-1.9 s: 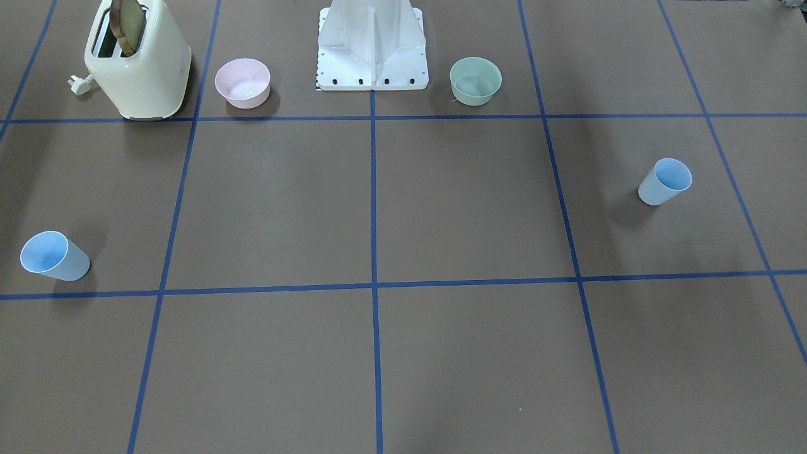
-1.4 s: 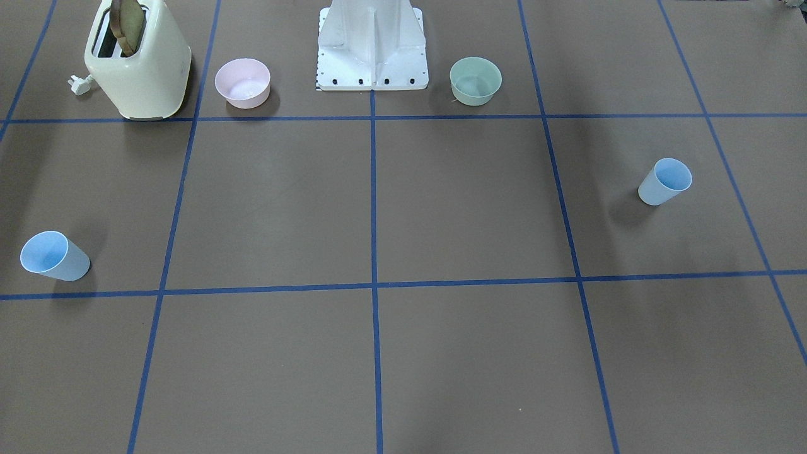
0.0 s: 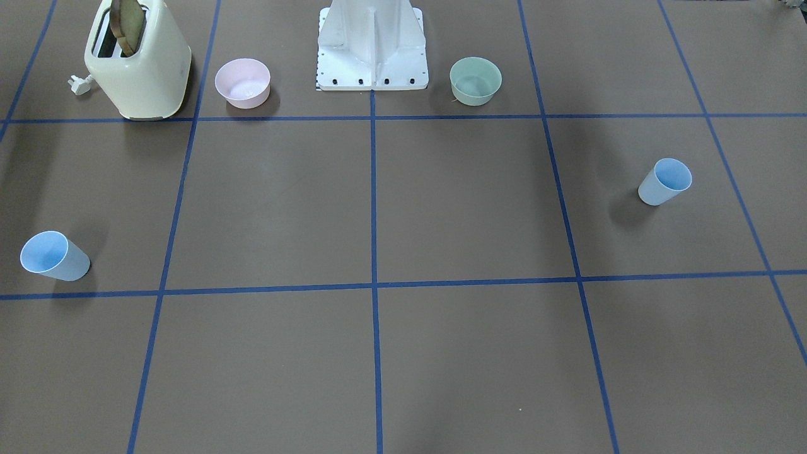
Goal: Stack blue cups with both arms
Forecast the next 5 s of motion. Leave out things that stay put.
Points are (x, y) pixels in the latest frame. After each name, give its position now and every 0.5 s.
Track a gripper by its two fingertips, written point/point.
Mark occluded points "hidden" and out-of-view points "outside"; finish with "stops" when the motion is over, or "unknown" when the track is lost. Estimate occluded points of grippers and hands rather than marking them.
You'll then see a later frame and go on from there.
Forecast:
light blue cup: (664, 182) (664, 182) (664, 182) (663, 181) (663, 181) (654, 182) (628, 186) (528, 192) (424, 197) (387, 196) (373, 194)
robot's left gripper: outside outside (793, 182)/(748, 175) (728, 188)/(688, 182) (698, 187)/(672, 182) (679, 182)/(678, 182) (650, 190)/(649, 190) (544, 202)/(542, 202) (429, 196)/(427, 196) (401, 193)/(400, 193) (391, 195)/(389, 195)

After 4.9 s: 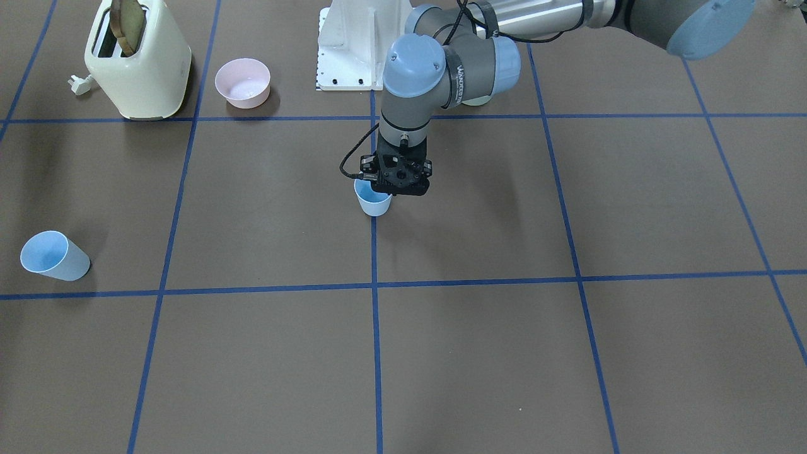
light blue cup: (54, 256) (54, 256) (54, 256) (54, 256) (54, 256) (54, 256) (55, 258) (56, 260) (59, 262) (130, 249) (201, 235)
robot's left gripper: (391, 195)/(390, 195) (388, 197)/(387, 197) (416, 196)/(379, 191) (551, 198)/(498, 188) outside/(749, 197) outside outside outside outside outside outside
robot's right gripper: outside outside outside outside outside outside (36, 259)/outside (47, 266)/(2, 281) (42, 274)/(38, 275) (57, 271)/(55, 271) (148, 256)/(146, 256)

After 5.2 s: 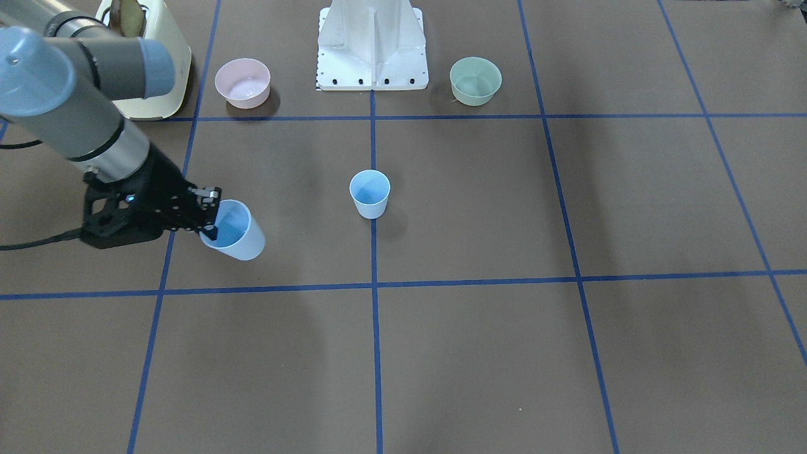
light blue cup: (232, 230) (283, 210) (334, 190) (371, 176) (368, 180) stops
robot's right gripper: (217, 237)/(216, 238) (338, 182)/(336, 182) (354, 172)/(353, 171) (353, 175)/(351, 174) (352, 180)/(344, 179) (366, 188)/(325, 181) (314, 226)/(258, 223) (119, 274)/(48, 285) outside outside outside

